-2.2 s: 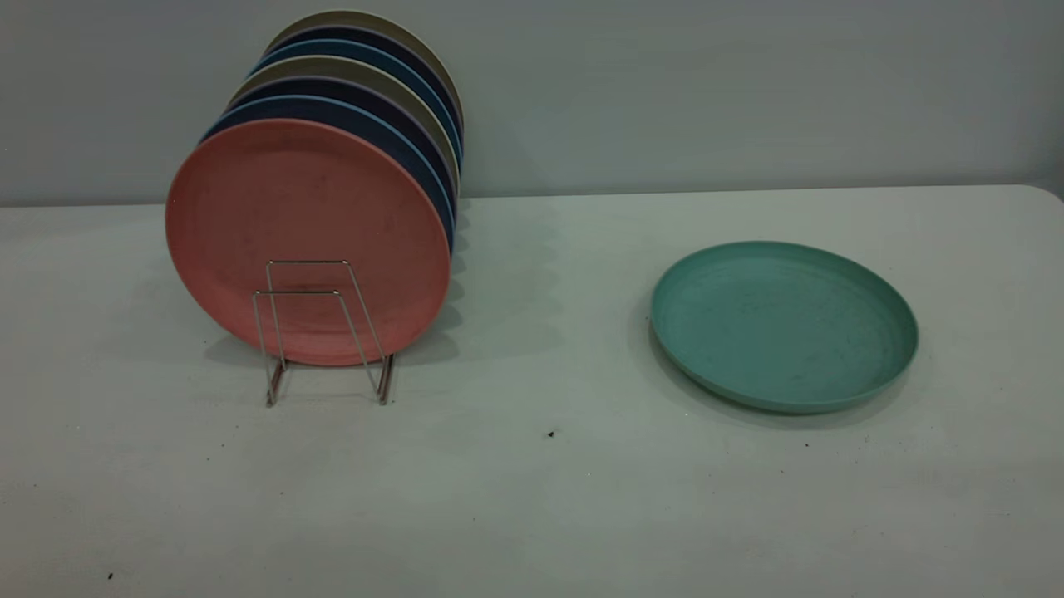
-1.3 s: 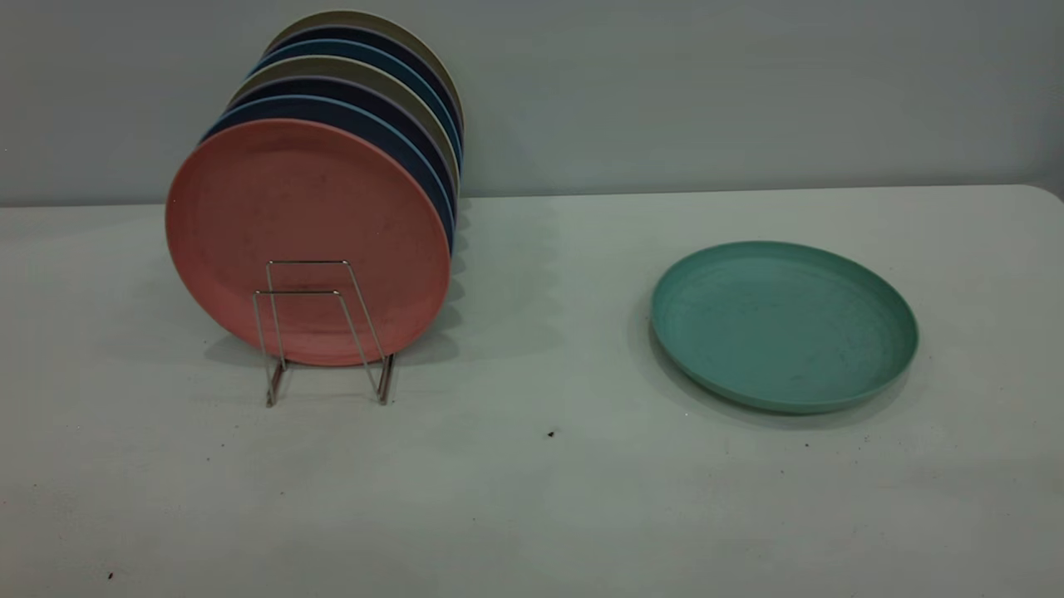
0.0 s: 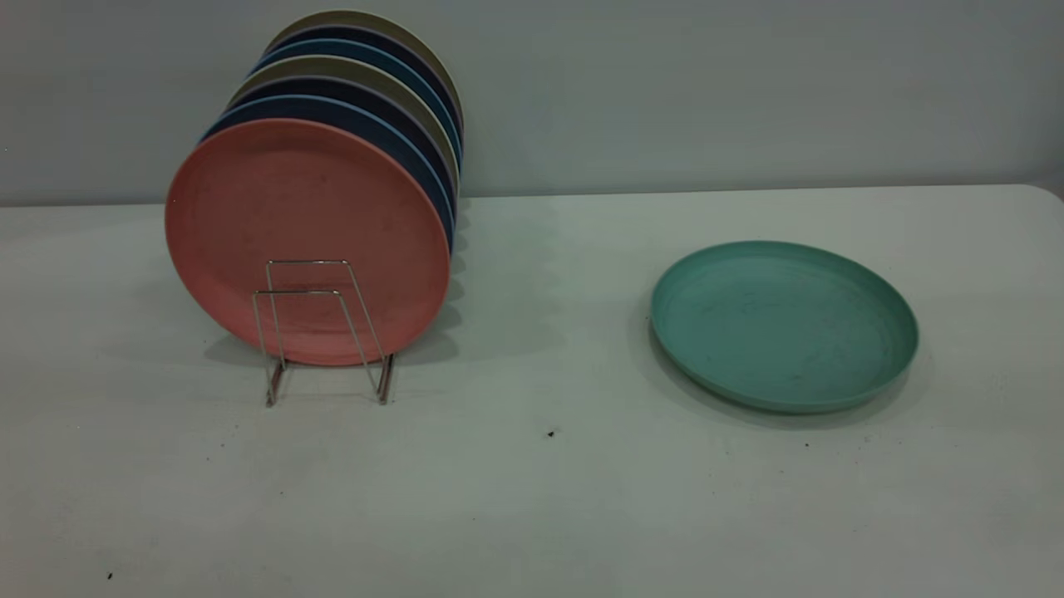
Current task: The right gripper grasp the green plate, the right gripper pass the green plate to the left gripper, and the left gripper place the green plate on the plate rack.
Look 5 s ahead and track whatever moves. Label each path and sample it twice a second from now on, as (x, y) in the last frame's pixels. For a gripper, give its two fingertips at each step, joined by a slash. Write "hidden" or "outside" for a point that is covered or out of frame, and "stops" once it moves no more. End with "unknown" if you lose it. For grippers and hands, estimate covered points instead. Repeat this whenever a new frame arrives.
green plate: (785, 326) (785, 326) (785, 326) (785, 326) (785, 326) (734, 299) (675, 277) (614, 266) (590, 232) (393, 159) (196, 86)
robot's left gripper: outside outside/(42, 60) (367, 166)/(428, 156) (453, 268)/(513, 264) (454, 272)/(514, 268) (492, 281)/(554, 272) (504, 251)/(567, 236) (535, 244)/(550, 238) (535, 205)/(549, 202) (303, 17)/(313, 20) outside
robot's right gripper: outside (992, 182)/(1058, 201) (897, 249)/(952, 269) (900, 319)/(943, 340) (868, 330)/(904, 353) (849, 326)/(850, 327) (777, 297)/(778, 298) (716, 277)/(718, 279) (745, 125)/(768, 161) outside outside

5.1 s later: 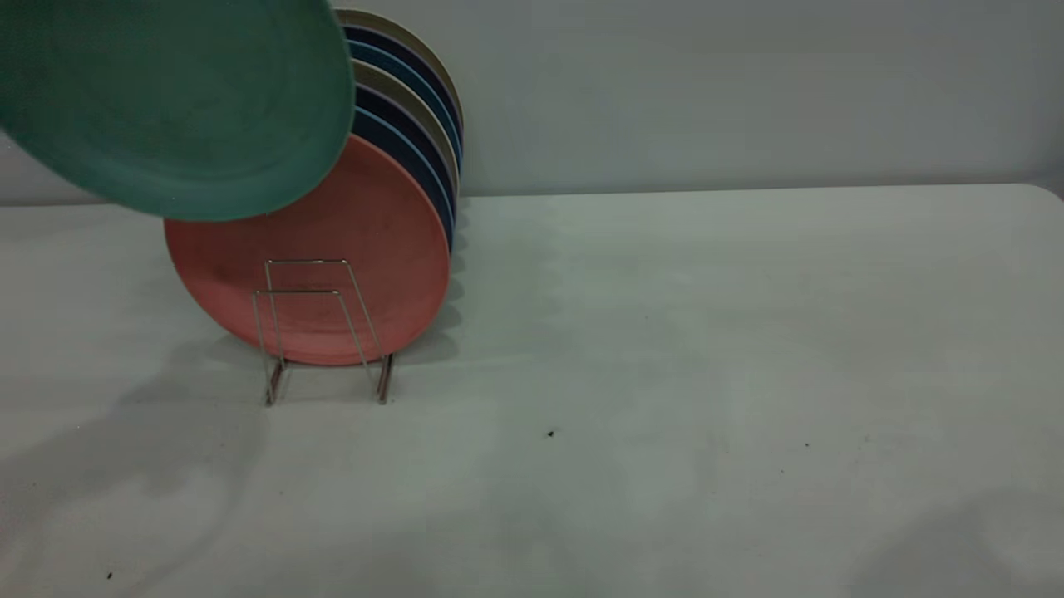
green plate: (165, 75) (185, 103) (212, 135) (240, 140) (252, 180) (270, 219) (288, 257) (296, 267) stops
robot's left gripper: outside (194, 14)/(191, 30) (208, 35)/(206, 51) (243, 44)/(240, 60) (258, 98)/(255, 113) (267, 141)/(264, 155) (273, 134)/(266, 177) (243, 33)/(246, 82) outside outside outside

